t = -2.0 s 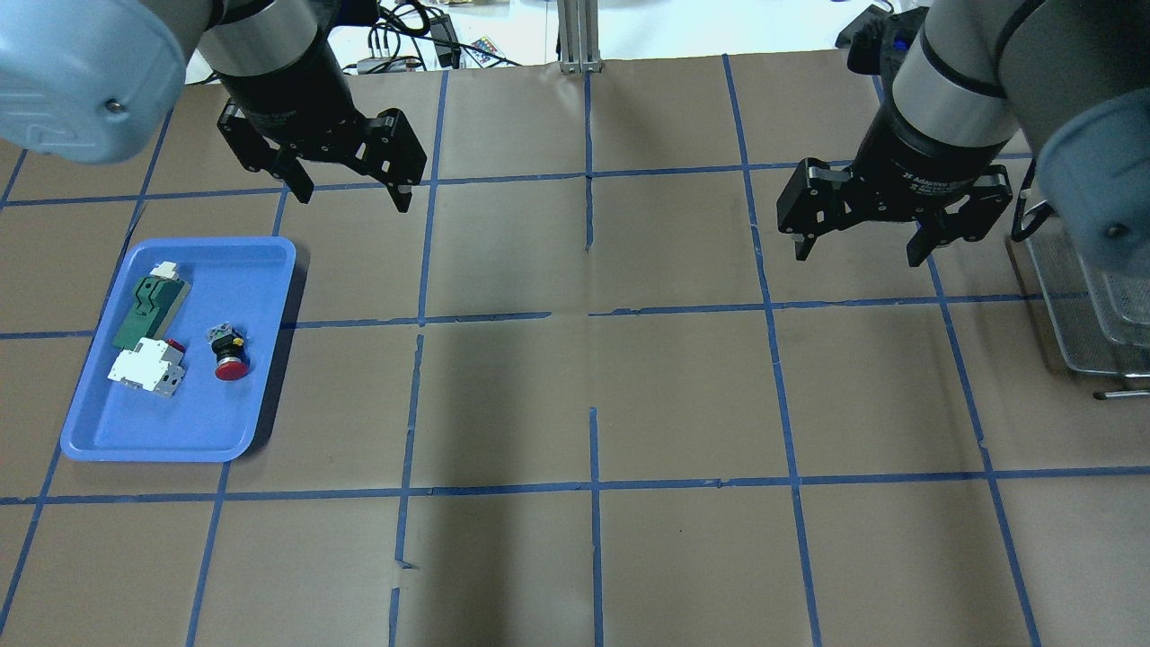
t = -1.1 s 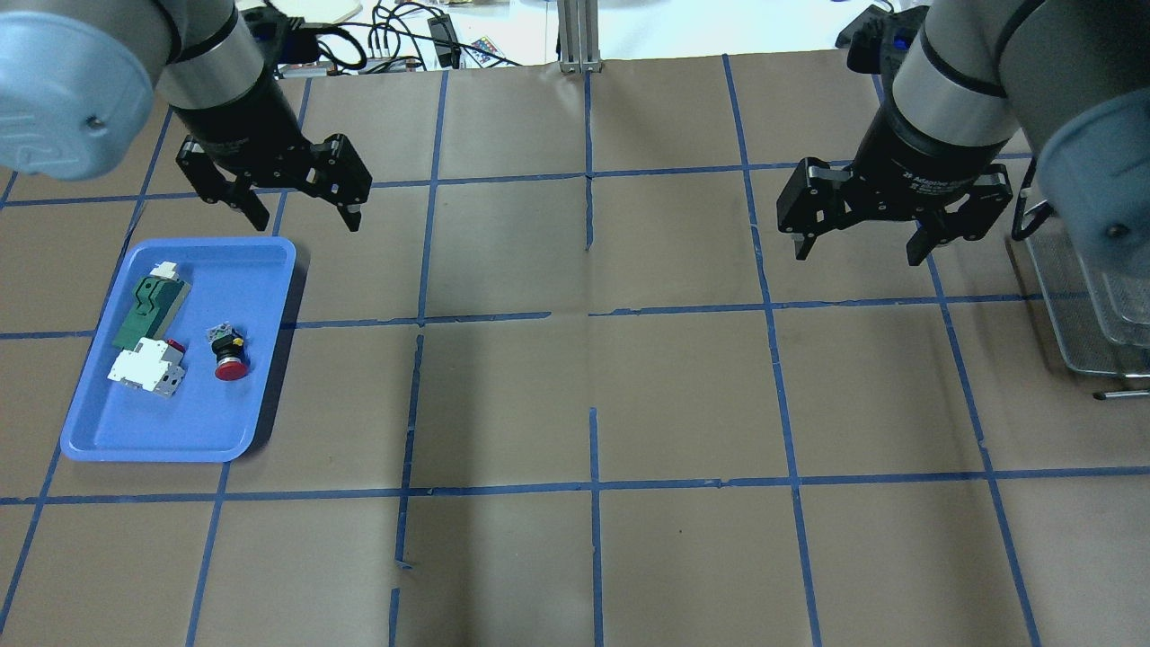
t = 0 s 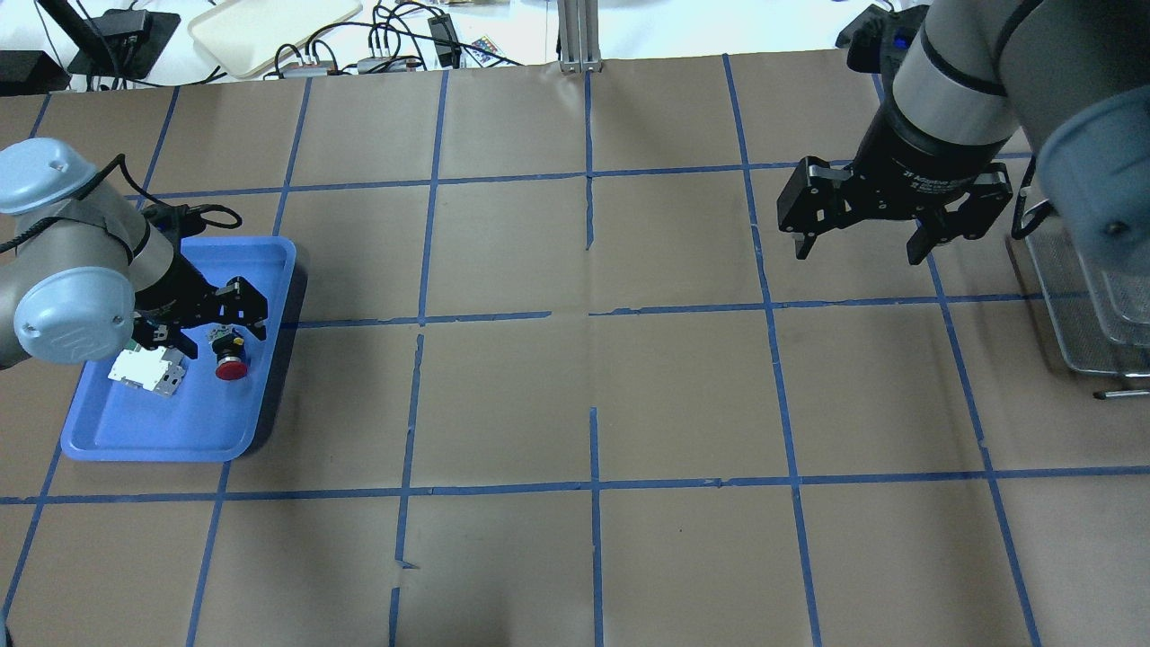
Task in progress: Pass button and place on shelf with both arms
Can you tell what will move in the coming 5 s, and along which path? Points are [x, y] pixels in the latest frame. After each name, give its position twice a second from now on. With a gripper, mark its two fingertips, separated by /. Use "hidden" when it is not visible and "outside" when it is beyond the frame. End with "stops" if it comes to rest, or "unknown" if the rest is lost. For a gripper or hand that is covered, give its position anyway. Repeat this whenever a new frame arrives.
red-capped push button: [226, 350] [226, 350] [226, 350] [224, 339] [237, 322] [321, 271] [403, 227] [506, 200] [579, 179] [659, 163] [700, 155]
robot's left gripper: [198, 352]/[261, 335] [194, 368]/[250, 350] [210, 374]/[251, 361] [219, 371]/[247, 364] [222, 336]/[248, 338] [285, 269]/[309, 281] [382, 235]/[399, 256] [490, 202]/[495, 229] [564, 179]/[566, 208] [651, 165]/[655, 196] [677, 161]/[681, 193]
robot's right gripper: [805, 253]/[908, 258] [804, 254]/[908, 258] [804, 257]/[907, 262] [806, 267]/[908, 272] [810, 263]/[912, 270] [829, 232]/[925, 265] [810, 193]/[880, 262] [815, 162]/[867, 242] [788, 161]/[832, 244] [783, 112]/[810, 199] [789, 99]/[810, 184]

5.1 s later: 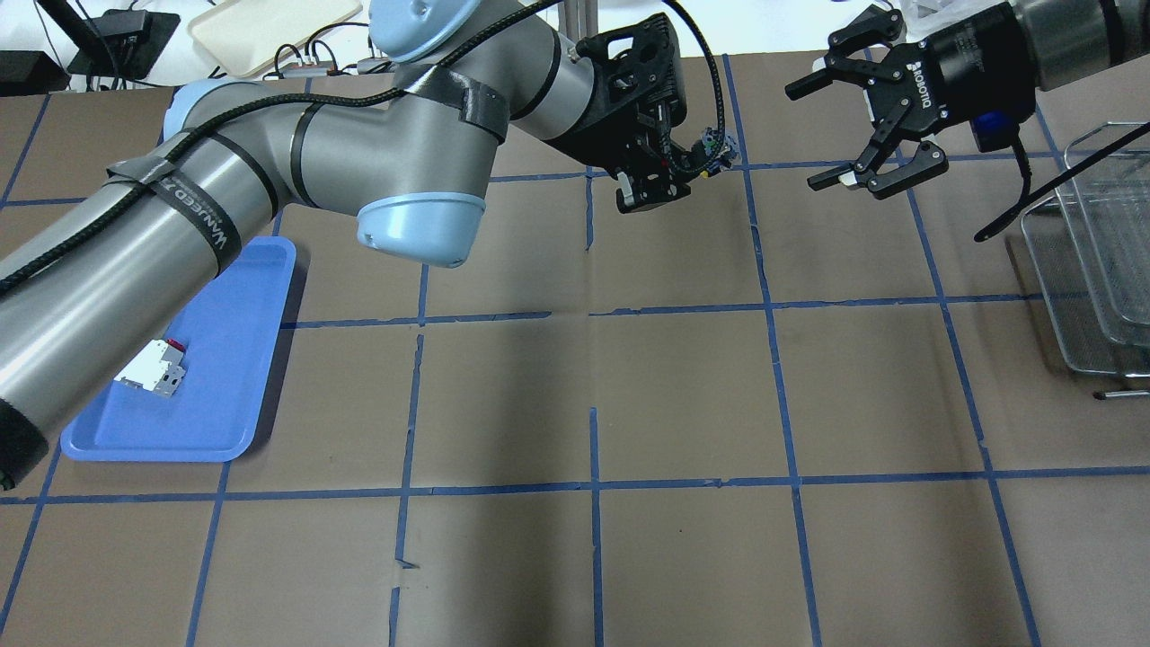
red-capped push button: [703, 155] [712, 153] [726, 150] [741, 146] [755, 142] stops
robot's left gripper: [679, 161]/[683, 193] [698, 159]/[702, 192] [718, 144]/[722, 179] [731, 144]/[734, 179] stops
robot's right gripper: [789, 99]/[809, 183] [786, 93]/[803, 175] [761, 89]/[777, 170] [757, 87]/[772, 168] [757, 91]/[773, 172] [756, 96]/[772, 175] [752, 113]/[765, 175] [749, 127]/[758, 172] stops

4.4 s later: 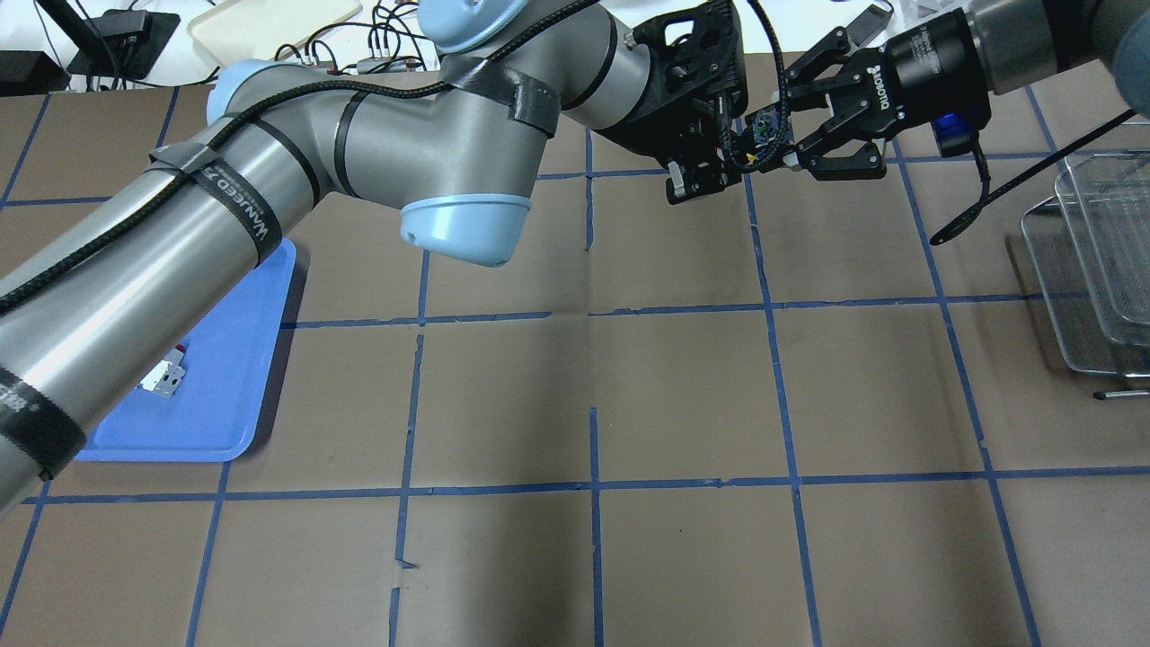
red-capped push button: [753, 138] [752, 138] [751, 138] [751, 142] [809, 164] [948, 185] hidden hidden hidden [1148, 209] [1148, 212]
robot's left gripper: [730, 146]/[734, 181] [729, 150]/[733, 183] [728, 140]/[733, 192] [709, 116]/[718, 198] [593, 122]/[613, 198] [432, 163]/[463, 229] [354, 228]/[395, 290] [279, 241]/[347, 285] [236, 257]/[320, 283] [210, 269]/[301, 280] [208, 277]/[300, 282]
robot's right gripper: [750, 129]/[757, 166] [750, 127]/[758, 165] [751, 125]/[758, 163] [754, 126]/[762, 164] [796, 146]/[813, 182] [931, 163]/[964, 190] [1123, 177]/outside outside outside outside outside

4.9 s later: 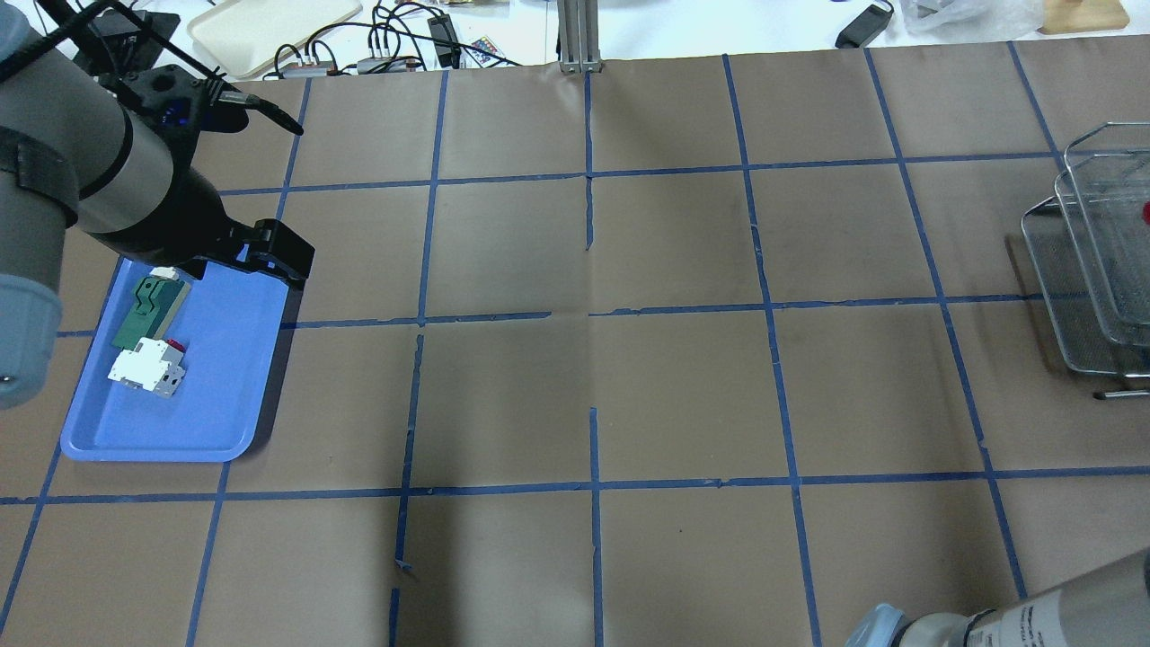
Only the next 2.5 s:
robot's left gripper: [208, 276]/[300, 282] [209, 272]/[301, 271] [226, 263]/[318, 252] [252, 243]/[342, 232] [262, 239]/[351, 229] [261, 238]/[350, 229]
robot's right gripper: outside outside outside [1072, 170]/outside [898, 185]/[999, 177] [822, 258]/[924, 250]

